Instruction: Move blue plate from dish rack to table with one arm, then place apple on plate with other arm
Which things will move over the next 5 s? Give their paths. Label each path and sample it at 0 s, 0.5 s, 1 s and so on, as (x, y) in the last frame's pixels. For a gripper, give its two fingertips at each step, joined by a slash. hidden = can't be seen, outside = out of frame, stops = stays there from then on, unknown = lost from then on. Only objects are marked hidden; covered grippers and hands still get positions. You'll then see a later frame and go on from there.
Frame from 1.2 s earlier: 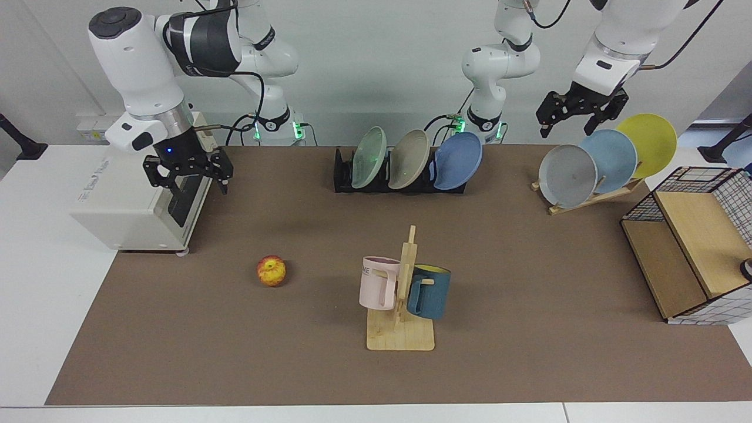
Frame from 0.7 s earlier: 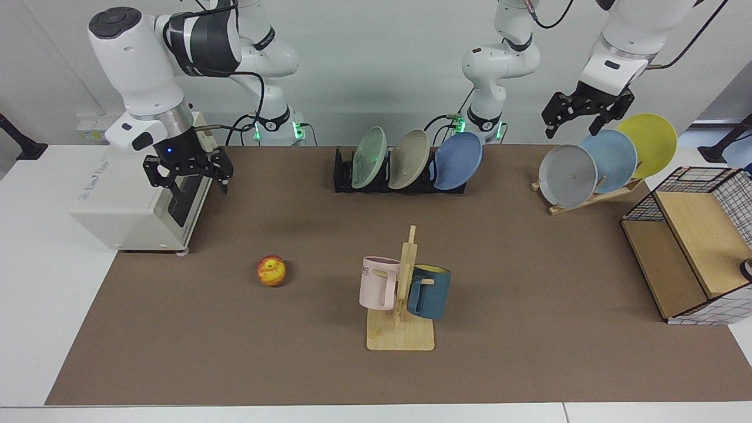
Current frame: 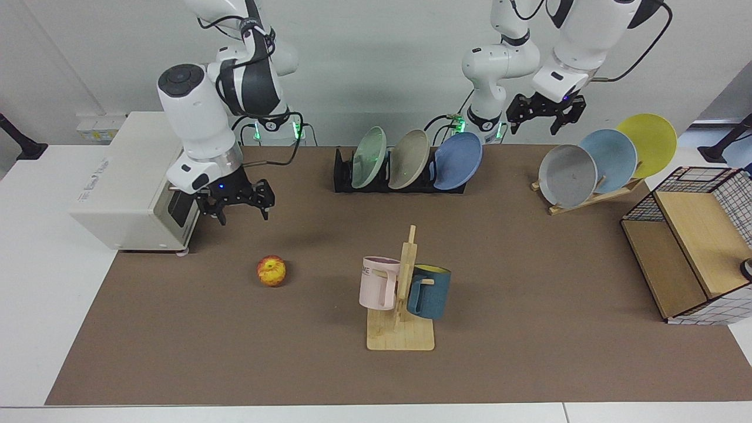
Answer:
blue plate: (457, 161) (457, 161) (457, 161) (457, 161) (462, 158) (478, 154) (479, 170) (441, 217) (404, 235) (393, 239) (397, 240)
red-yellow apple: (271, 270) (271, 270) (270, 271) (269, 272) (268, 265) (261, 241) (261, 237) (263, 237) (263, 237) (273, 236) (306, 228)
left gripper: (222, 224)/(267, 219) (238, 253)/(281, 247) (247, 266)/(283, 261) (255, 276)/(285, 272) (254, 268)/(285, 265) (244, 245)/(278, 241) (245, 241)/(279, 237) (246, 241)/(281, 237) (246, 241)/(281, 237) (256, 239)/(290, 236) (290, 231)/(323, 228)
right gripper: (513, 134)/(553, 134) (490, 141)/(529, 143) (476, 148)/(505, 150) (466, 153)/(483, 155) (478, 147)/(486, 151) (495, 142)/(502, 146) (501, 157)/(505, 163) (469, 205)/(467, 214) (433, 224)/(431, 232) (437, 223)/(442, 231) (474, 214)/(500, 220)

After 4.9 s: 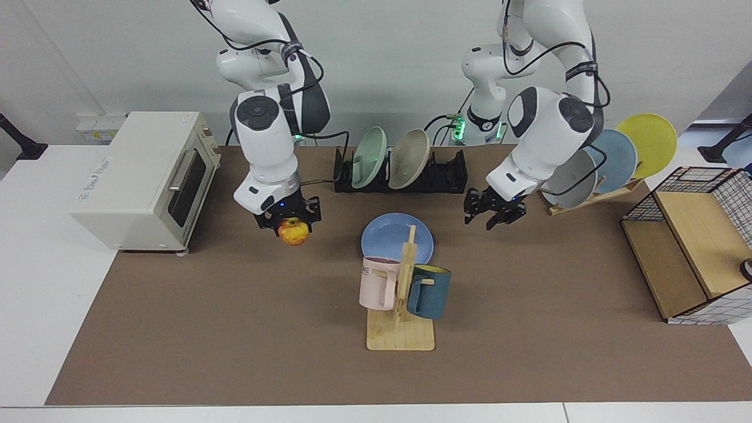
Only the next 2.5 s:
red-yellow apple: (294, 231) (354, 213) (390, 230) (391, 228) (386, 226) (380, 226)
left gripper: (277, 235)/(311, 231) (339, 216)/(370, 215) (375, 231)/(405, 232) (375, 230)/(409, 233) (333, 236)/(373, 235) (277, 236)/(322, 235)
right gripper: (466, 223)/(489, 229) (502, 178)/(544, 186) (521, 162)/(567, 167) (534, 161)/(579, 165) (542, 159)/(586, 162) (549, 157)/(593, 160)

